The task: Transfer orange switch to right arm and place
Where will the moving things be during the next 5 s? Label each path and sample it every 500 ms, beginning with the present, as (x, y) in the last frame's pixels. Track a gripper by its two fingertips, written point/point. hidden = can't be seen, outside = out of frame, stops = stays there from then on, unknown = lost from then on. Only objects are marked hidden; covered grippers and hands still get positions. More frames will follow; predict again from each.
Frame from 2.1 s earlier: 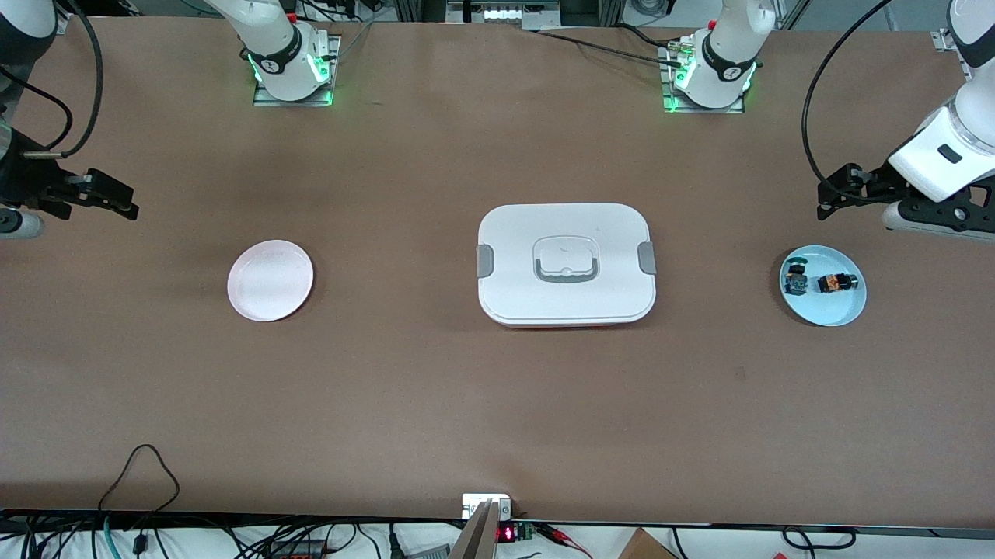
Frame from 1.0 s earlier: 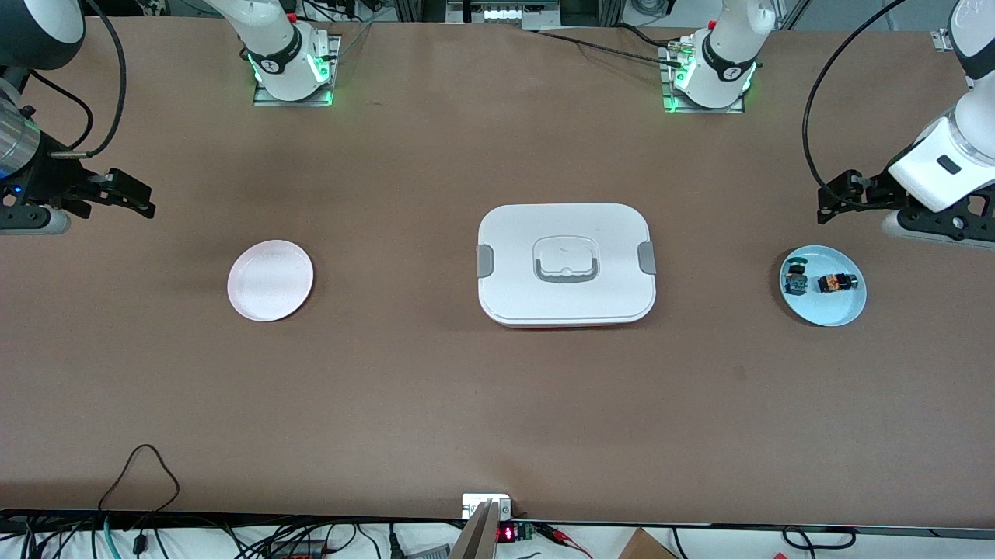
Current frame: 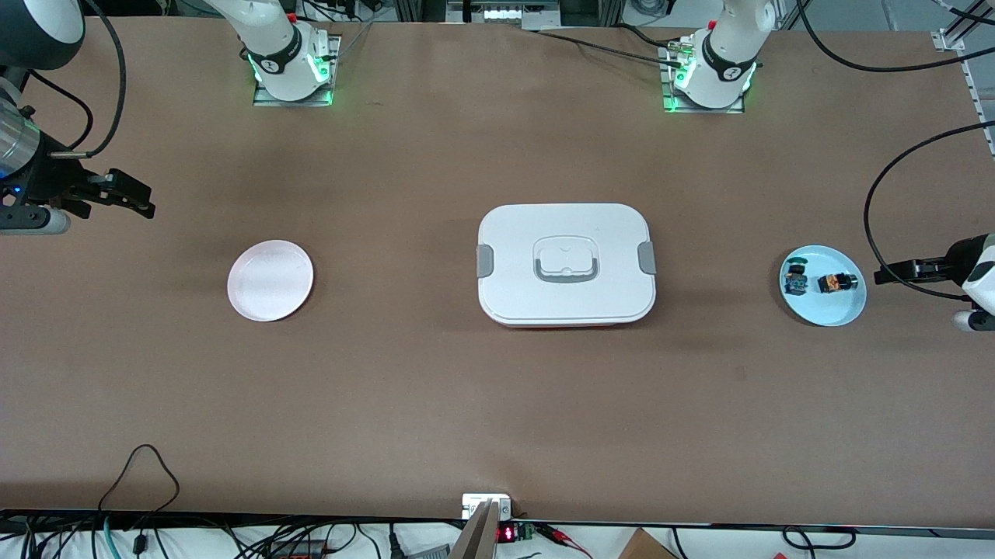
orange and black switch: (836, 283) (836, 283) (836, 283) (836, 283) (836, 283) (838, 283) (847, 283) (857, 279) (784, 251) (610, 218) (477, 214)
robot's left gripper: (877, 279)/(928, 278) (882, 301)/(931, 302) (859, 304)/(903, 303) (827, 289)/(869, 289) (817, 287)/(857, 287) (819, 288)/(849, 288) (838, 298)/(871, 300) (848, 283)/(881, 290) (779, 251)/(805, 268) (599, 208)/(616, 239) (458, 187)/(470, 230)
robot's right gripper: (87, 211)/(146, 211) (87, 211)/(146, 211) (71, 209)/(133, 210) (77, 207)/(138, 207) (77, 207)/(138, 207) (77, 207)/(139, 207) (78, 206)/(139, 206) (72, 201)/(134, 201) (85, 195)/(142, 194) (119, 170)/(168, 167) (178, 150)/(212, 138)

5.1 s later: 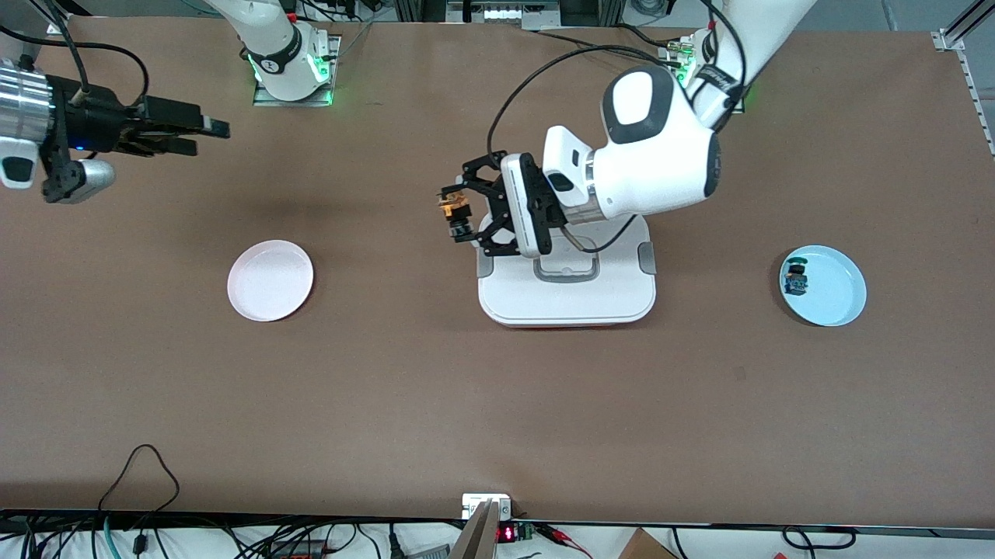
orange and black switch: (457, 214) (433, 211) (415, 206) (408, 195) (407, 194) (407, 194) (407, 194) (406, 194) (406, 194) (404, 194) (390, 194)
robot's left gripper: (447, 192)/(459, 235) (410, 186)/(419, 232) (404, 179)/(412, 223) (398, 172)/(405, 216) (398, 171)/(405, 216) (397, 171)/(405, 216) (397, 171)/(405, 216) (397, 171)/(405, 216) (402, 164)/(412, 224) (404, 165)/(414, 225) (428, 165)/(431, 227)
robot's right gripper: (192, 148)/(223, 133) (268, 155)/(280, 137) (317, 174)/(308, 174) (364, 174)/(357, 180) (390, 174)/(382, 183) (405, 179)/(396, 189) (408, 179)/(399, 188) (411, 180)/(407, 185) (411, 181)/(406, 185) (410, 181)/(406, 185) (398, 181)/(392, 185)

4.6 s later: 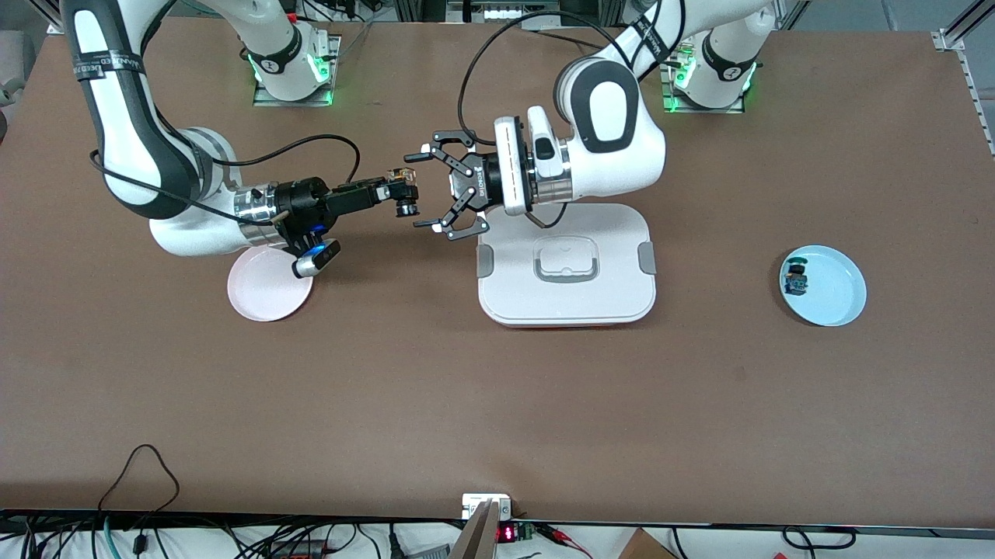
orange and black switch: (404, 194) (388, 194) (368, 199) (348, 205) (327, 210) (301, 211) (279, 218) (260, 236) (242, 254) (240, 266) (254, 272)
robot's left gripper: (405, 164)/(414, 224) (433, 165)/(435, 227) (492, 168)/(483, 230) (523, 154)/(520, 211) (575, 148)/(590, 195) (678, 211)/(713, 253) (780, 262)/(844, 287) (802, 265)/(865, 266) (814, 214)/(879, 219) stops
robot's right gripper: (410, 181)/(405, 185) (394, 182)/(388, 186) (382, 187)/(375, 191) (358, 192)/(348, 197) (335, 201)/(325, 204) (314, 203)/(315, 203) (263, 211)/(275, 207) (216, 240)/(231, 226) (209, 264)/(221, 245) (224, 276)/(233, 257) (241, 285)/(247, 266)

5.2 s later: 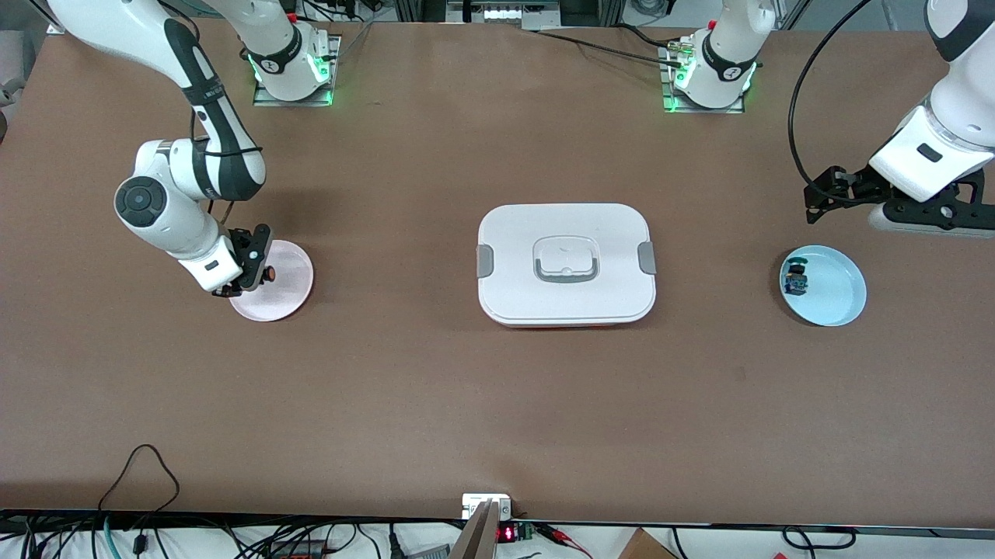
robot's right gripper: (244, 286)/(251, 268) (251, 291)/(257, 273) (254, 291)/(261, 271) (235, 293)/(251, 255) (200, 289)/(225, 247) (180, 270)/(220, 237) (166, 239)/(215, 226) (112, 229)/(165, 225) (67, 208)/(126, 213) stops

